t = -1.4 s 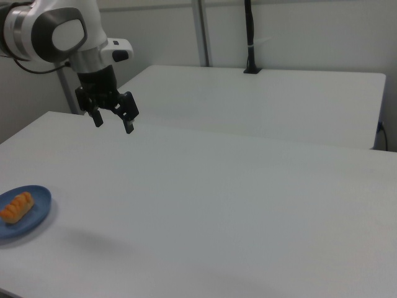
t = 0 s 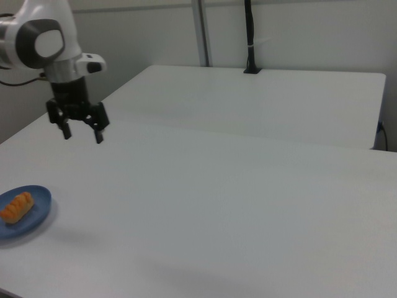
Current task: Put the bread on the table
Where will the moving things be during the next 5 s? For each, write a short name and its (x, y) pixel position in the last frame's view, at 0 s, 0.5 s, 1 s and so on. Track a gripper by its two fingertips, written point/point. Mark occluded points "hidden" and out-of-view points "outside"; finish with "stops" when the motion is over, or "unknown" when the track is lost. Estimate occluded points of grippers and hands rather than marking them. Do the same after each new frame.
golden bread roll: (17, 207) (17, 207) (17, 207) (17, 207) (17, 207) (17, 206) (18, 201) (20, 195) (34, 183) (60, 165) (86, 147)
gripper: (99, 141)/(70, 137) (40, 145)/(12, 141) (21, 164)/outside (10, 192)/outside (19, 204)/outside (26, 206)/(6, 202) (25, 206)/(14, 204) (26, 201)/(17, 199) (30, 174)/(21, 172) (48, 148)/(37, 146) (87, 137)/(75, 134)

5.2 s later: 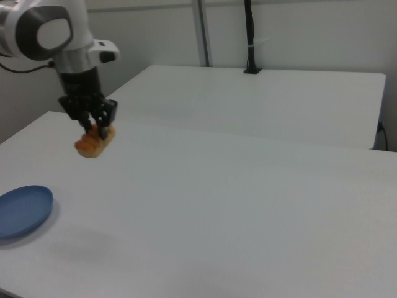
golden bread roll: (96, 140) (159, 167) (219, 203) (275, 247) (285, 262) (294, 275) (297, 279) stops
gripper: (105, 137)/(93, 134) (163, 161)/(150, 160) (238, 196)/(223, 195) (284, 243)/(268, 243) (304, 272)/(287, 272) (313, 279)/(285, 278) (320, 250)/(279, 251) (246, 195)/(210, 183) (165, 145)/(139, 131) (126, 131)/(102, 120) (139, 131)/(110, 125)

